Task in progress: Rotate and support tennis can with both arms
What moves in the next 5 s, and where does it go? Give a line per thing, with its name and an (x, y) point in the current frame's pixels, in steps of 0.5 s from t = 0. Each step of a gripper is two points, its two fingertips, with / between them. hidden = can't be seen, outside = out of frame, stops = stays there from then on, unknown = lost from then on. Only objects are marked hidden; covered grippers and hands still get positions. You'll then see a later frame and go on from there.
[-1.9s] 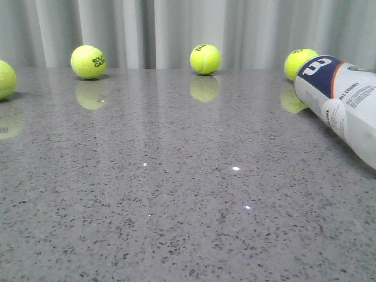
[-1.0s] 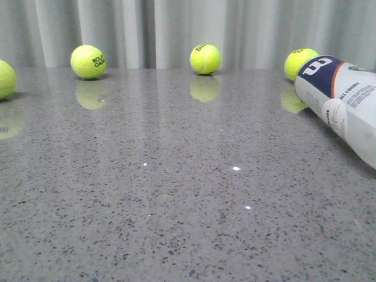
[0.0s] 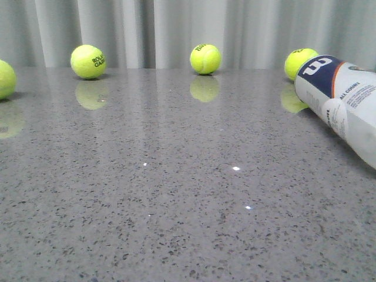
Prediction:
white and blue tennis can: (349, 106) (349, 106) (352, 105) (317, 63) (216, 80) (206, 107) (206, 107) (204, 106) (206, 116) (208, 124) (206, 118)
robot's right gripper: outside (358, 47)/outside (338, 88)/outside (290, 42)/(327, 49) (210, 84)/(213, 65) (206, 110)/(203, 89) (206, 115)/(202, 88) (206, 104)/(202, 77) (213, 42)/(227, 26) (253, 4)/(253, 4) outside

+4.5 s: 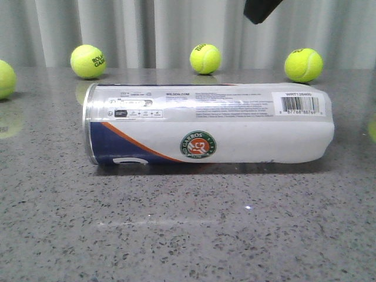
white and blue tennis can: (208, 124) (206, 118) (205, 113) (204, 113) (206, 117) (204, 113) (205, 114) (205, 115) (204, 113) (204, 113) (211, 105)
robot's left gripper: outside outside outside outside outside outside outside outside outside/(22, 37) (105, 108)/(130, 69) (140, 94)/(152, 66)
robot's right gripper: (253, 4)/(253, 4) outside outside outside outside stops

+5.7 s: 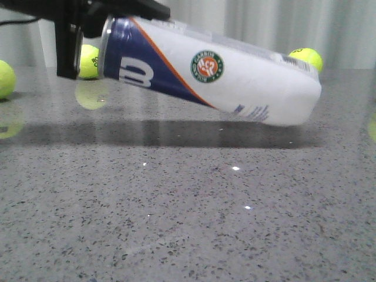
white and blue tennis can: (209, 70) (169, 50) (130, 29) (121, 33) (121, 41) (121, 45) (128, 41) (134, 39) stops
robot's left gripper: (153, 34)/(154, 30) outside outside outside outside outside outside outside outside outside outside

